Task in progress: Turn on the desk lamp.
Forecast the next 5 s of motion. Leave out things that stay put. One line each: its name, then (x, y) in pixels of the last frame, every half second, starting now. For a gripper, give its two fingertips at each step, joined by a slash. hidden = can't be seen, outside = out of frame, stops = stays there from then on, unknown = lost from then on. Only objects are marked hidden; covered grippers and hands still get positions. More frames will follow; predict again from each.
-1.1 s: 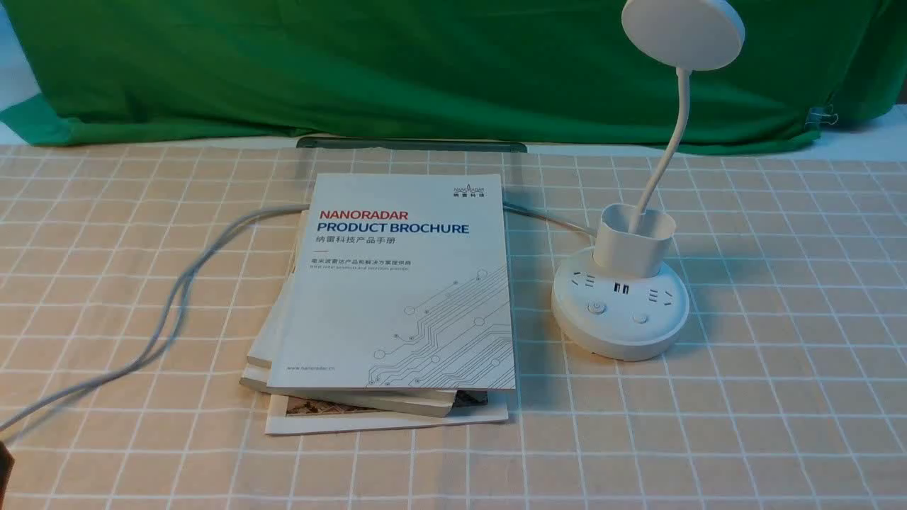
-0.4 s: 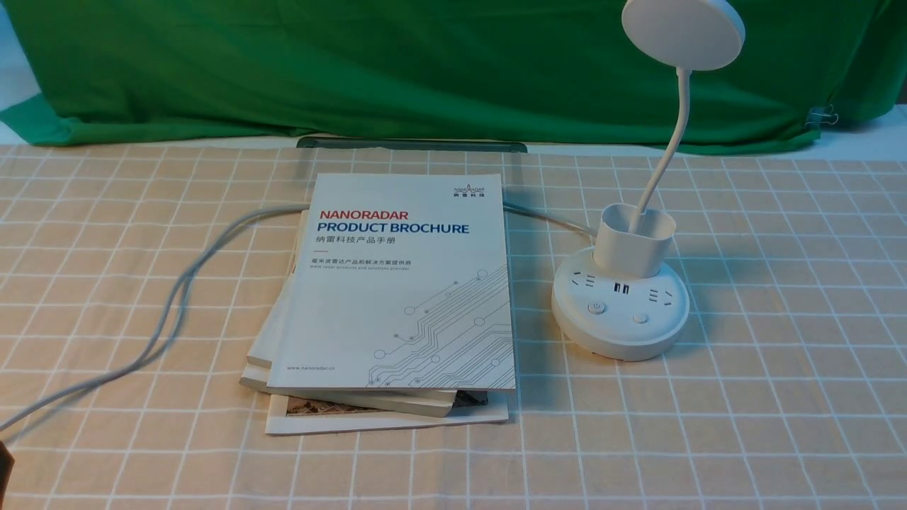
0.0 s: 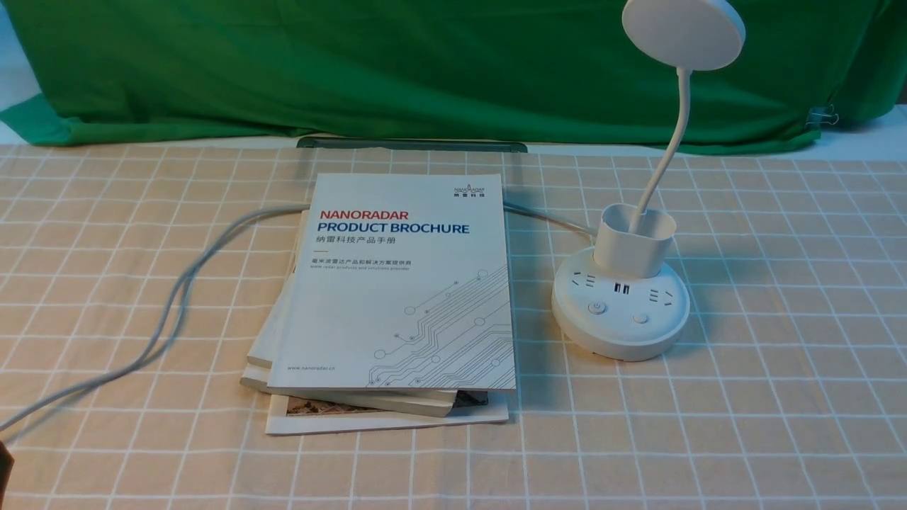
robot's right gripper: outside outside outside outside outside (687, 269)/(689, 268) (649, 298)/(651, 297) (646, 309)/(648, 307) (642, 315)/(644, 313) (663, 304)/(666, 303) (871, 268)/(876, 266)

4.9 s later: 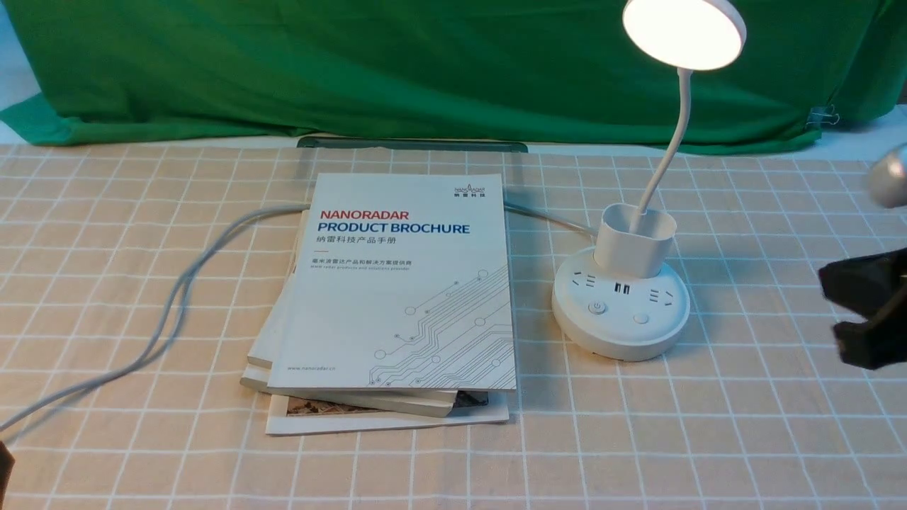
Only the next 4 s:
robot's right gripper: (840, 277)/(845, 275) outside outside outside outside stops

